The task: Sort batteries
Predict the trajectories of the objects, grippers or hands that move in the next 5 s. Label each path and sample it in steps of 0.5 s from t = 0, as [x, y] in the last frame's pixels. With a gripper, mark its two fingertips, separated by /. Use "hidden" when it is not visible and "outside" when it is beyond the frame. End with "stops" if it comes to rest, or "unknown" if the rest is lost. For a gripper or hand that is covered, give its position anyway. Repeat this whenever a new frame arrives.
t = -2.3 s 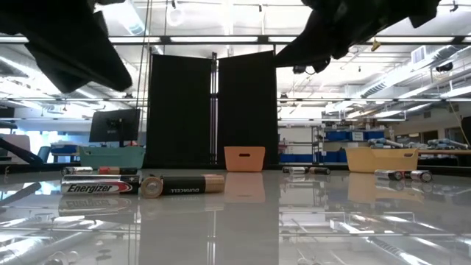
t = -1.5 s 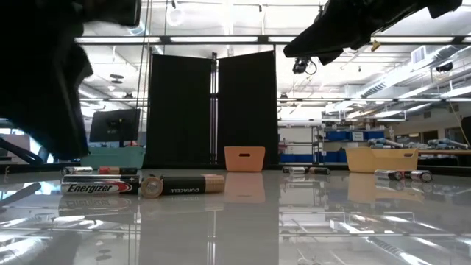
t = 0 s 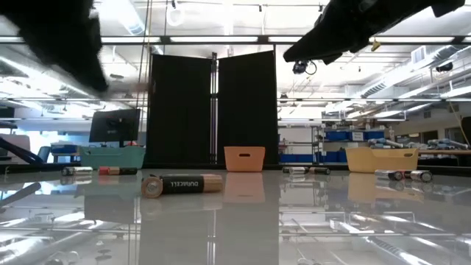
silver Energizer battery: [118, 88] [179, 60] [241, 32] [252, 22] [261, 21] [282, 39] [304, 57] [326, 75] hidden hidden hidden
black and copper Duracell battery: [187, 183] [184, 181] [180, 180] [175, 177] [169, 175] [164, 173] [160, 171] [155, 169] [153, 169] stops
black and copper Duracell battery: [152, 186] [154, 186] [155, 186] [183, 185] [216, 184] [261, 183] [306, 181] [351, 180] [386, 178] [420, 177] [428, 177]
robot's left gripper: [107, 91]/[105, 88] [200, 74]/[200, 69] [239, 41]/[239, 37] [249, 30]/[249, 27] [260, 30]/[261, 27] [273, 31]/[274, 28] [269, 50]/[273, 40] [265, 66]/[271, 57] [265, 66]/[270, 58] [264, 72]/[269, 65] [264, 72]/[269, 65]
robot's right gripper: [287, 60]/[287, 60] [295, 81]/[295, 81] [281, 30]/[280, 35] [264, 9]/[266, 22] [261, 5]/[262, 19] [261, 9]/[261, 13] [264, 14]/[264, 18] [313, 73]/[315, 73] [350, 139]/[352, 139] [358, 163]/[361, 162] [356, 162]/[362, 161]

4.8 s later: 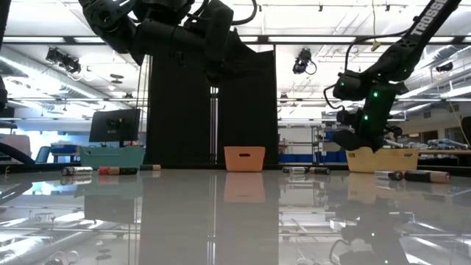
black and copper Duracell battery: [317, 170] [317, 170] [317, 170] [317, 170] [317, 170] [317, 170] [317, 168] [306, 136] [275, 53] [270, 15] [270, 11]
silver Energizer battery: hidden [434, 174] [439, 174] [449, 174] [458, 174] [462, 173] stops
robot's left gripper: [264, 72]/[269, 65] [263, 74]/[268, 67] [262, 81]/[266, 75] [259, 88]/[263, 83] [256, 96]/[260, 92] [255, 98]/[259, 94] [254, 97]/[259, 93] [255, 91]/[261, 86] [243, 45]/[241, 34] [259, 13]/outside [266, 7]/outside
robot's right gripper: [357, 163]/[362, 162] [354, 147]/[360, 145] [349, 118]/[350, 118] [356, 122]/[358, 124] [327, 146]/[333, 147] [317, 167]/[323, 167] [319, 175]/[321, 175] [313, 142]/[315, 143] [276, 57]/[277, 60] [272, 20]/[273, 23] [272, 16]/[273, 20]

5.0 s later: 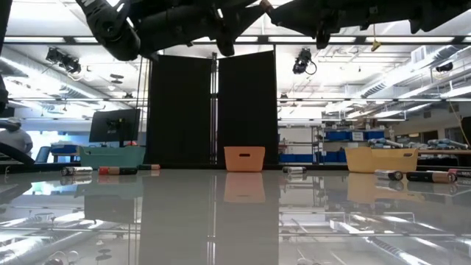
black and copper Duracell battery: [270, 11] [271, 9] [271, 6] [267, 2] [244, 4] [180, 54] [131, 103] [121, 128] [113, 148] hidden hidden
robot's left gripper: [266, 7]/outside [274, 2]/outside outside outside outside [180, 56]/[181, 54] [140, 114]/[141, 114] [125, 142]/[127, 143] [115, 154]/[117, 155] stops
robot's right gripper: [272, 16]/[273, 20] [272, 14]/[272, 17] [272, 11]/[273, 15] [272, 9]/[273, 17] [272, 18]/[277, 28] [278, 51]/[282, 54] [284, 68]/[285, 68] [288, 77]/[288, 77] stops

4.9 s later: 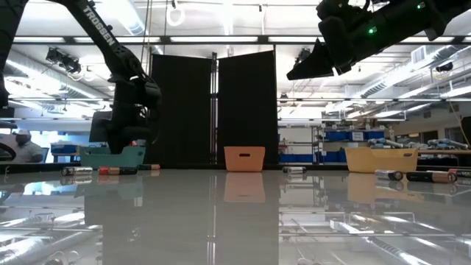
red and black battery: [113, 170] [113, 170] [113, 170] [113, 170] [113, 170] [113, 170] [113, 170] [111, 170] [110, 170] [106, 170] [129, 153]
robot's left gripper: [115, 157]/[118, 159] [117, 140]/[120, 143] [150, 112]/[152, 113] [142, 140]/[143, 140] [111, 158]/[113, 159] [112, 160]/[116, 162] [113, 164]/[117, 166] [112, 164]/[116, 167] [109, 165]/[113, 168] [104, 174]/[108, 177] [107, 158]/[107, 159]

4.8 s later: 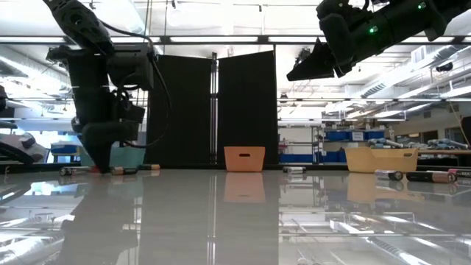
red and black battery: [104, 170] [167, 128] [229, 87] [258, 64] [260, 62] [248, 92] [244, 130] [240, 154] hidden hidden hidden
robot's left gripper: [103, 170]/[104, 171] [142, 135]/[143, 136] [234, 82]/[235, 80] [262, 59]/[263, 56] [263, 55]/[264, 53] [244, 100]/[245, 99] [243, 144]/[244, 144] [238, 158]/[238, 158] [237, 158]/[238, 158] [248, 141]/[248, 141] [245, 106]/[245, 106]
robot's right gripper: [288, 79]/[289, 79] [288, 79]/[289, 79] [277, 81]/[277, 82] [266, 56]/[267, 57] [265, 48]/[269, 55] [273, 78]/[277, 79] [285, 103]/[285, 103] [290, 111]/[290, 111] [290, 111]/[290, 111] [291, 110]/[291, 110] [281, 107]/[281, 107]

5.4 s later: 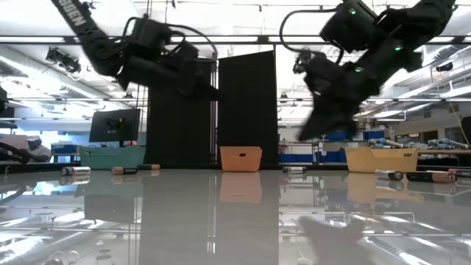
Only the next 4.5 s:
silver Energizer battery: [389, 174] [389, 174] [389, 174] [389, 175] [383, 169] [358, 142] hidden hidden hidden hidden
robot's left gripper: [227, 97]/[227, 97] [217, 99]/[217, 99] [217, 101]/[217, 101] [214, 105]/[215, 105] [215, 105]/[215, 105] [214, 106]/[214, 106] [214, 106]/[214, 106] [215, 107]/[215, 107] [215, 110]/[215, 110] [214, 114]/[214, 114]
robot's right gripper: [298, 139]/[299, 140] [380, 161]/[382, 162] [380, 148]/[391, 150] [380, 176]/[395, 174] [373, 177]/[377, 177] [354, 136]/[357, 136] [370, 150]/[373, 149] [369, 167]/[373, 165] [370, 158]/[378, 154] [304, 134]/[308, 136]

